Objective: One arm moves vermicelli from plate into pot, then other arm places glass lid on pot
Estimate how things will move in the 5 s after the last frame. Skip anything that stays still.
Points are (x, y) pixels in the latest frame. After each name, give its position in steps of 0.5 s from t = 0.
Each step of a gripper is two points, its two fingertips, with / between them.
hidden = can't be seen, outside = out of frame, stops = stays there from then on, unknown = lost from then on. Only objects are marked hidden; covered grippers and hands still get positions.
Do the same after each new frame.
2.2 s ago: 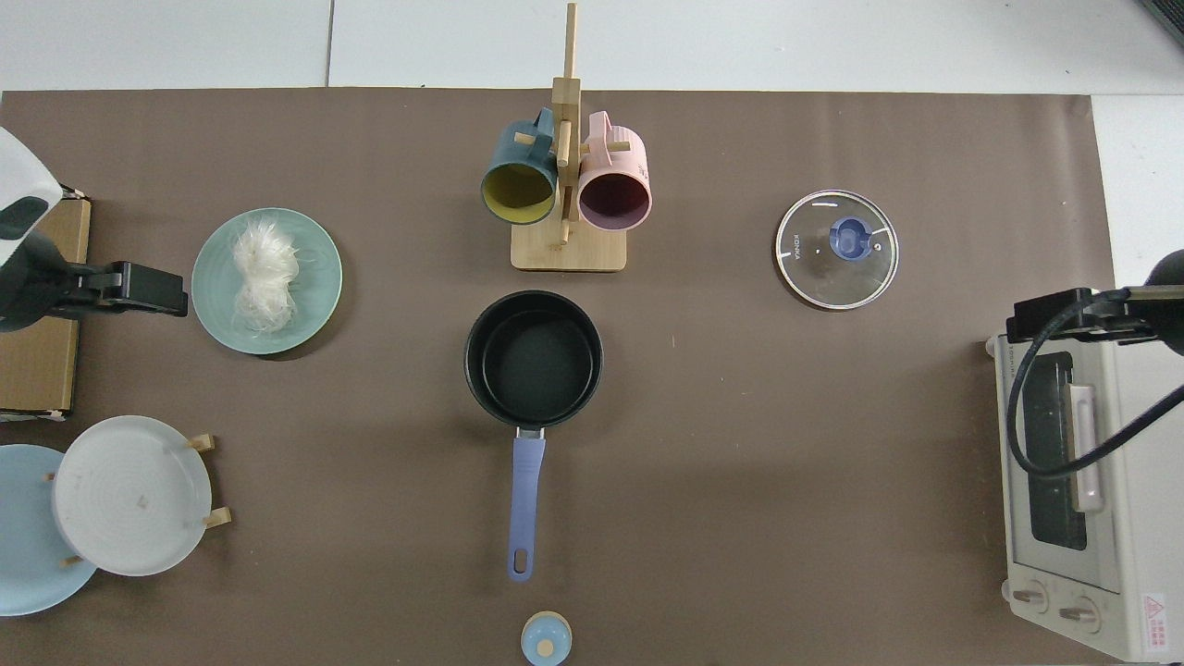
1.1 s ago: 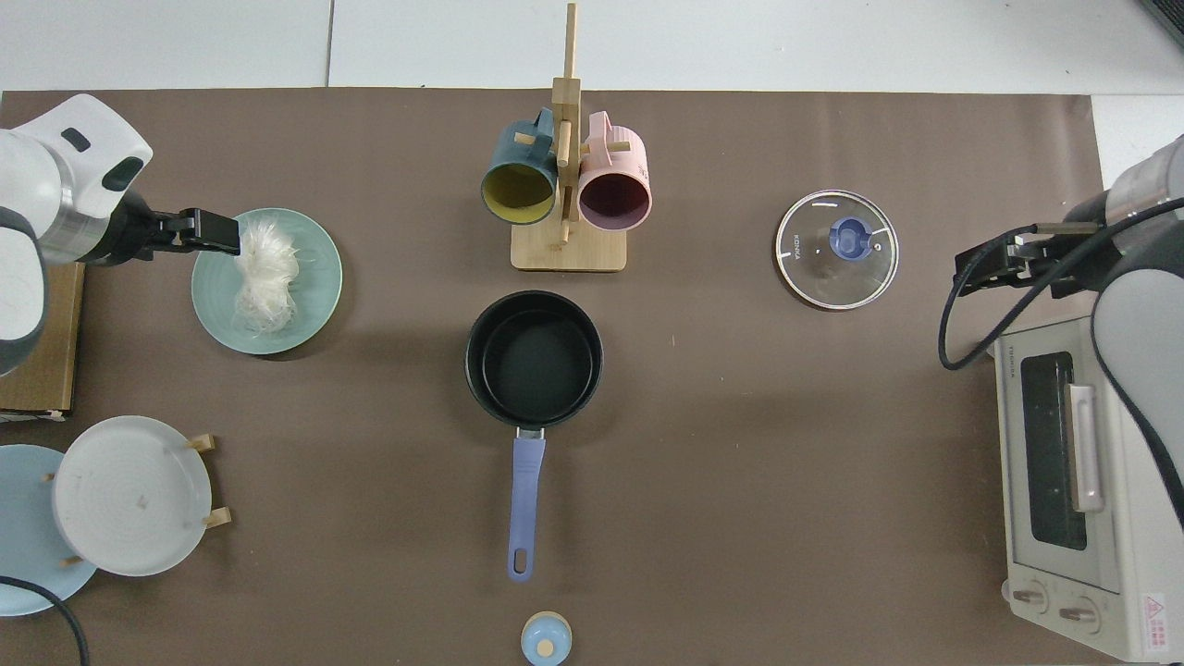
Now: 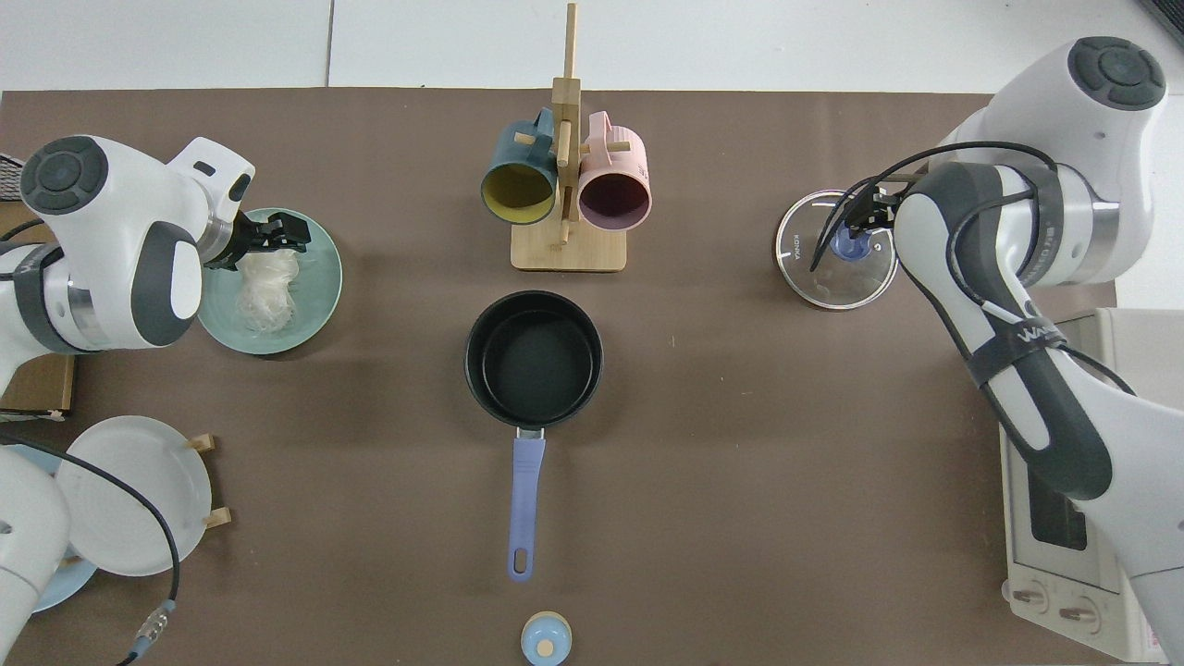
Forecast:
white vermicelli bundle: (266, 274) (268, 281) (272, 272) (393, 305) (520, 365) (527, 379) (529, 372) (527, 361) stops
glass lid with blue knob: (836, 250) (836, 250) (836, 250) (836, 250) (836, 250) (836, 255) (861, 268) (880, 315) (815, 354) (692, 389) (583, 404)
robot's left gripper: (301, 246)/(238, 263) (296, 253)/(259, 262) (296, 238)/(260, 249) (425, 256)/(387, 272) (543, 316)/(507, 328) (554, 334)/(520, 343) (555, 338)/(522, 346) (533, 312)/(461, 328) (381, 246)/(291, 265) (196, 254)/(98, 262) (165, 285)/(70, 286)
robot's right gripper: (926, 237)/(857, 232) (895, 232)/(830, 229) (876, 235)/(814, 233) (873, 242)/(812, 240) (863, 240)/(822, 240) (852, 245)/(819, 247) (884, 251)/(847, 256) (914, 305)/(875, 311) (847, 340)/(808, 343) (716, 380)/(674, 377) (602, 406)/(560, 397)

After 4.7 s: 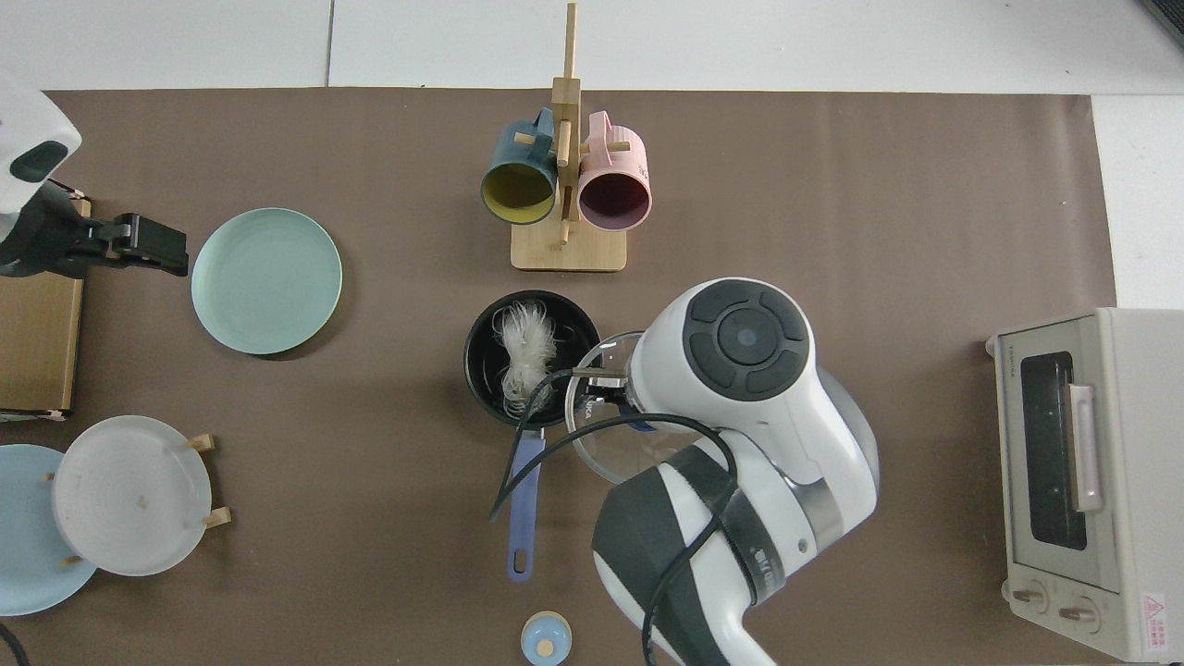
glass lid with blue knob: (640, 407) (559, 399) (540, 376) (523, 363) (518, 363) (521, 361) (522, 361) (527, 361) stops
robot's left gripper: (182, 266)/(85, 269) (166, 289)/(71, 290) stops
robot's right gripper: (668, 400)/(626, 395) (578, 394)/(538, 384) (557, 358)/(518, 347) (551, 354)/(514, 343) (536, 352)/(499, 341) (544, 350)/(507, 338) (545, 350)/(508, 338) (552, 356)/(518, 344) (555, 358)/(523, 348) (556, 362)/(519, 349) (577, 362)/(509, 337)

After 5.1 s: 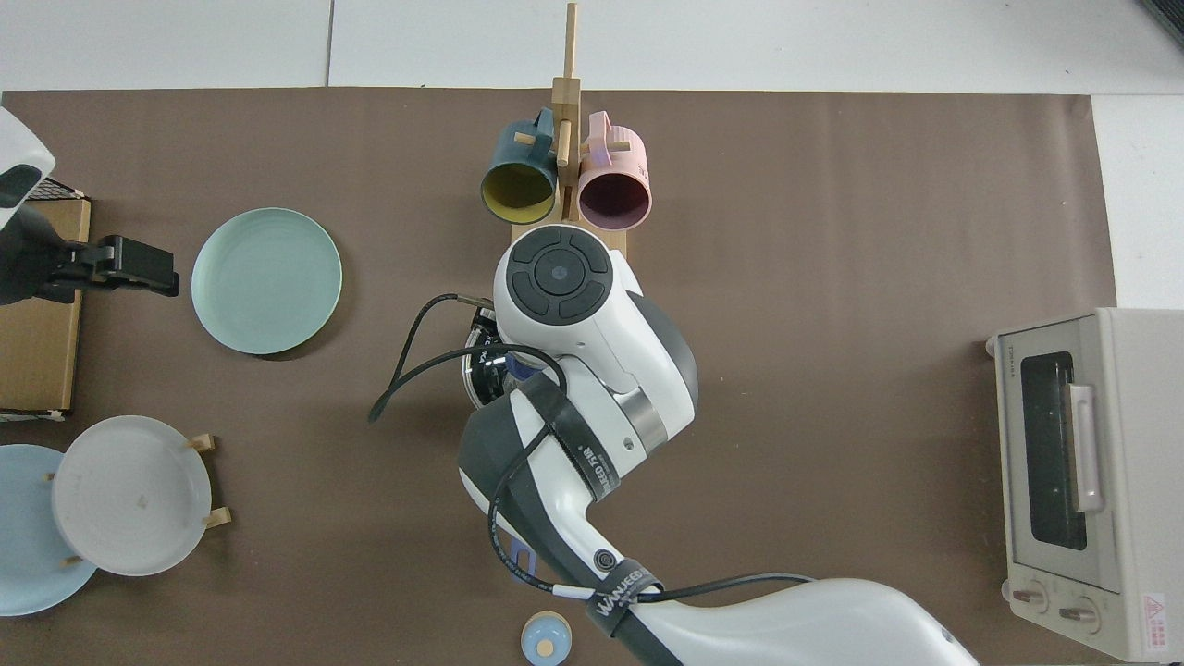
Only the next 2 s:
robot's right gripper: (575, 358)/(506, 332) (625, 323)/(542, 305) (820, 258)/(738, 253) (974, 240)/(891, 242) (1042, 252)/(949, 252)

